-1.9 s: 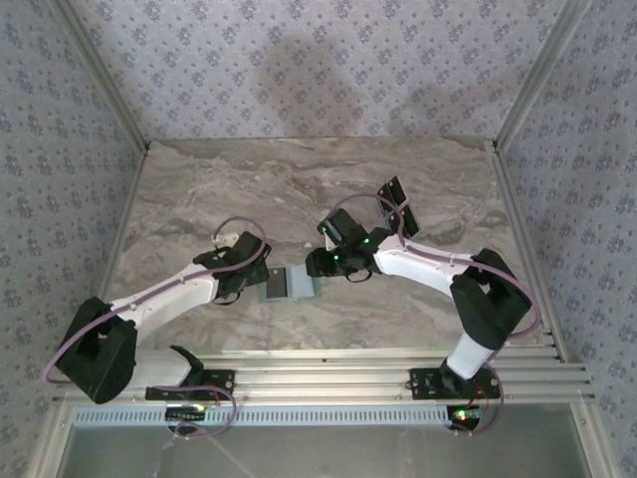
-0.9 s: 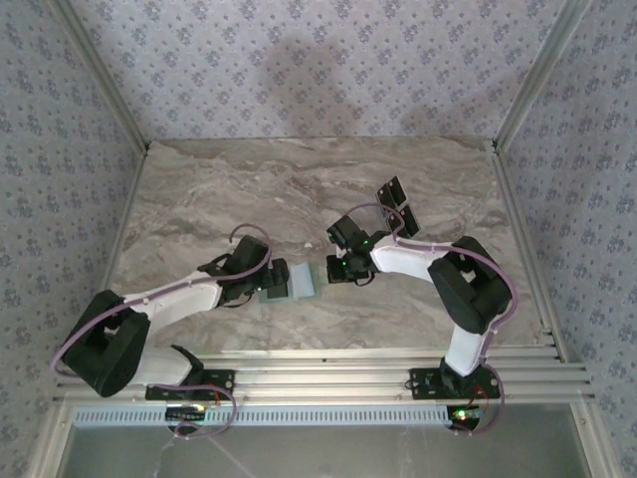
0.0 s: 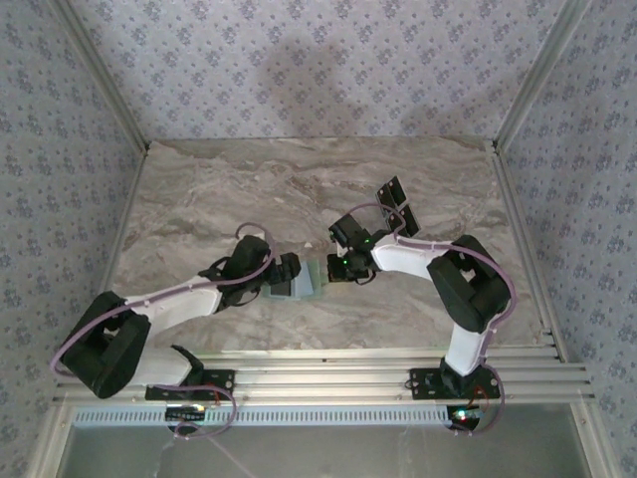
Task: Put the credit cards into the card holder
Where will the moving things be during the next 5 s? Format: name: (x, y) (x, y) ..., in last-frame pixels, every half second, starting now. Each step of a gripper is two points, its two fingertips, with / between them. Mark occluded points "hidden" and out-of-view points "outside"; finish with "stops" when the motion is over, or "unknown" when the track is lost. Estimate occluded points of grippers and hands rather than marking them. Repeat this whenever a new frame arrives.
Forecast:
robot's left gripper: (265, 270)/(295, 262) (287, 265)/(315, 259) (302, 263)/(330, 258) (297, 266)/(327, 260) (296, 268)/(327, 261) (295, 268)/(325, 261) (294, 268)/(325, 260) (263, 262)/(297, 253) (259, 287)/(293, 282) (263, 292)/(297, 289) (262, 294)/(295, 290)
robot's right gripper: (333, 277)/(334, 277) (333, 277)/(334, 277) (334, 276)/(335, 276) (334, 276)/(344, 277) (340, 287)/(340, 287) (319, 289)/(320, 289) (315, 290)/(316, 290) (316, 290)/(316, 290) (315, 291)/(316, 291) (315, 290)/(315, 291) (321, 281)/(325, 282)

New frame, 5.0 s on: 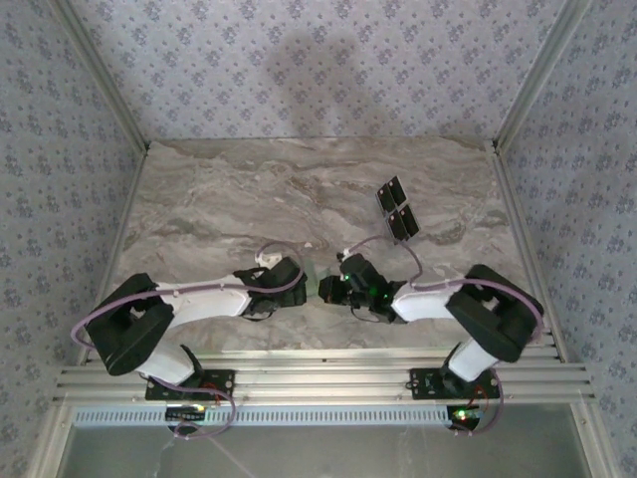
robot's right gripper: (319, 287)/(322, 287) (334, 256)/(347, 257) (328, 270)/(336, 269) (330, 269)/(333, 269) (331, 269)/(332, 269) (320, 266)/(321, 266) (306, 275)/(307, 275) (305, 275)/(306, 275) stops

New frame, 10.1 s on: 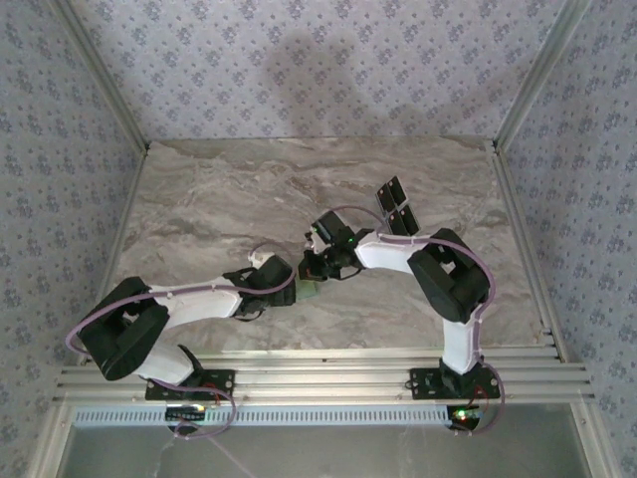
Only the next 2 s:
robot's left gripper: (254, 292)/(286, 290) (254, 292)/(286, 290) (253, 287)/(287, 284) (193, 231)/(233, 223) (164, 246)/(200, 238)
robot's right gripper: (301, 278)/(302, 278) (303, 278)/(303, 278) (280, 248)/(299, 252) (370, 186)/(402, 194) (461, 217)/(497, 232)

